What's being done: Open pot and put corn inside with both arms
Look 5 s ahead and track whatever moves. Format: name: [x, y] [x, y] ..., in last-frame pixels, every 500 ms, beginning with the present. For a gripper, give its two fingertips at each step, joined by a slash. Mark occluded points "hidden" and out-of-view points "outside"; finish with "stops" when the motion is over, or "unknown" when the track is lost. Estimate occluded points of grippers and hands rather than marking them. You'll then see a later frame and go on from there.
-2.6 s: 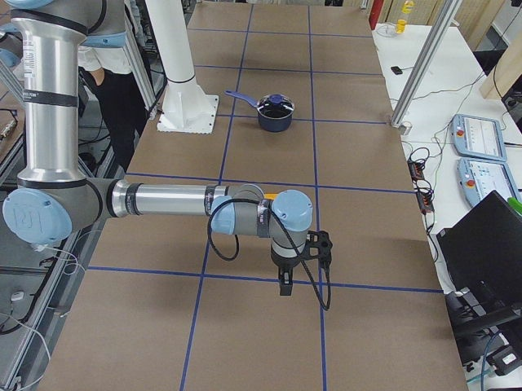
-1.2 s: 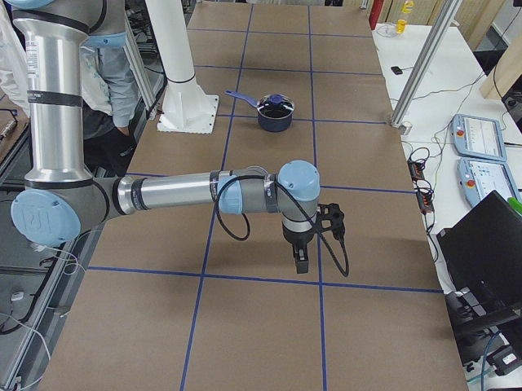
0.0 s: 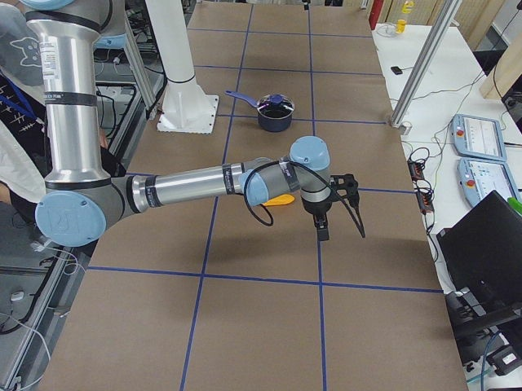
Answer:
glass lid with blue knob: [276, 104] [276, 104] [276, 104] [276, 104] [276, 104] [276, 104] [276, 104] [276, 104] [278, 97] [280, 81] [282, 64]
robot's left gripper: [304, 7]/[302, 13] [293, 42]/[294, 50] [281, 68]/[282, 78] [276, 89]/[278, 101] [270, 96]/[271, 108] [269, 98]/[270, 110] [270, 99]/[271, 111] [271, 101]/[272, 110] [272, 100]/[273, 109] [273, 89]/[273, 97] [274, 63]/[273, 70]

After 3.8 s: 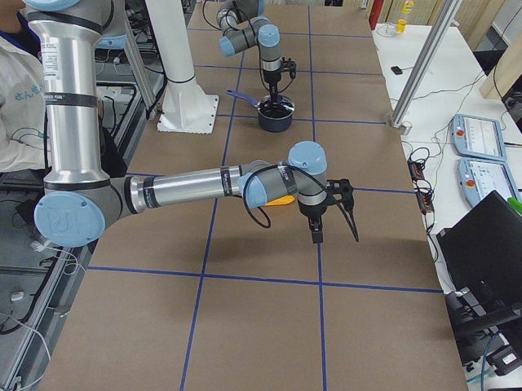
glass lid with blue knob: [277, 104] [279, 88] [281, 71] [284, 55] stops
robot's left gripper: [272, 101]/[272, 110] [274, 97]/[274, 105] [271, 75]/[271, 82] [280, 50]/[277, 57] [282, 38]/[278, 44] [280, 43]/[275, 48] [279, 50]/[274, 54] [280, 50]/[274, 55] [293, 29]/[287, 36] outside/[295, 5] outside
robot's right gripper: [314, 214]/[318, 240] [314, 214]/[318, 239] [314, 213]/[318, 239] [313, 213]/[317, 238] [312, 214]/[316, 240] [311, 215]/[315, 241] [311, 215]/[315, 241] [312, 215]/[315, 240] [311, 213]/[315, 238] [308, 193]/[311, 216] [296, 183]/[299, 203]

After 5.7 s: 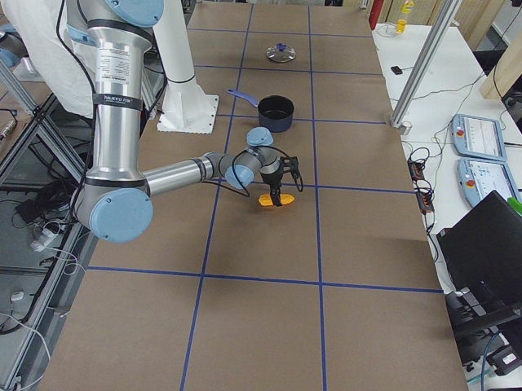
yellow corn cob: [277, 200] [277, 198] [278, 192] [287, 157] [295, 121] [290, 111] [279, 114] [274, 115] stops
robot's right gripper: [279, 188]/[279, 205] [270, 194]/[271, 210] [271, 192]/[272, 200] [287, 164]/[288, 172] [296, 120]/[296, 127] [282, 101]/[281, 107] [277, 97]/[276, 107] [297, 94]/[296, 108] [340, 122]/[344, 138] [343, 191]/[352, 212] [302, 244]/[308, 269]

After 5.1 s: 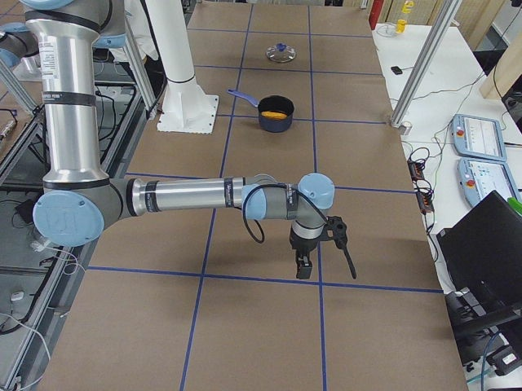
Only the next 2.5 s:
robot's right gripper: [295, 250]/[299, 276] [286, 258]/[288, 286] [286, 257]/[288, 284] stops

